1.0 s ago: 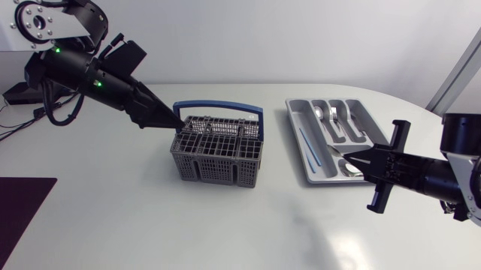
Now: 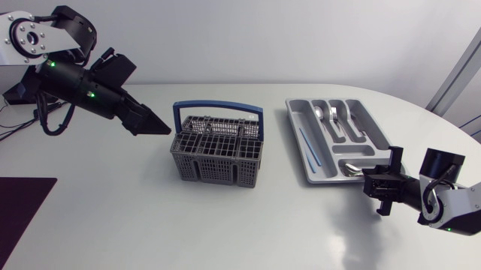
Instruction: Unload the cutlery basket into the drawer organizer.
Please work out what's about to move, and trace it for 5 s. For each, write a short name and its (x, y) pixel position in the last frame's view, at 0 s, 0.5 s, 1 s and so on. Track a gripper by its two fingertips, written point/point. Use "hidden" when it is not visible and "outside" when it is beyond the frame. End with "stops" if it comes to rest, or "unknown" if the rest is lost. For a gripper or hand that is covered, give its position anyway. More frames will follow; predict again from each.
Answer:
robot's left gripper: (156, 125)/(172, 139) (153, 123)/(169, 136) (141, 118)/(161, 131) (155, 136)/(173, 146) (157, 147)/(175, 158) (151, 144)/(169, 155) (144, 122)/(156, 131) (167, 147)/(169, 149) (169, 154)/(171, 155) (176, 149)/(178, 150) (166, 140)/(168, 142)
robot's right gripper: (362, 172)/(362, 172) (373, 169)/(379, 145) (316, 146)/(332, 118) (271, 143)/(287, 125) (260, 142)/(275, 124) (256, 141)/(272, 123) (266, 120)/(277, 108) (247, 146)/(247, 146) (244, 144)/(244, 144) (244, 140)/(244, 140) (250, 127)/(250, 127)

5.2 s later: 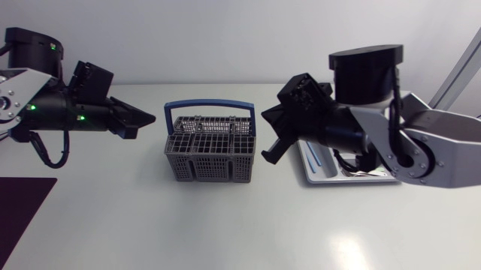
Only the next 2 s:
robot's left gripper: (155, 124)/(157, 126) (115, 114)/(139, 126) (79, 114)/(112, 120) (54, 117)/(93, 123) (50, 139)/(91, 144)
robot's right gripper: (263, 116)/(263, 116) (308, 114)/(340, 91) (365, 117)/(412, 99) (404, 128)/(463, 115) (403, 146)/(460, 138)

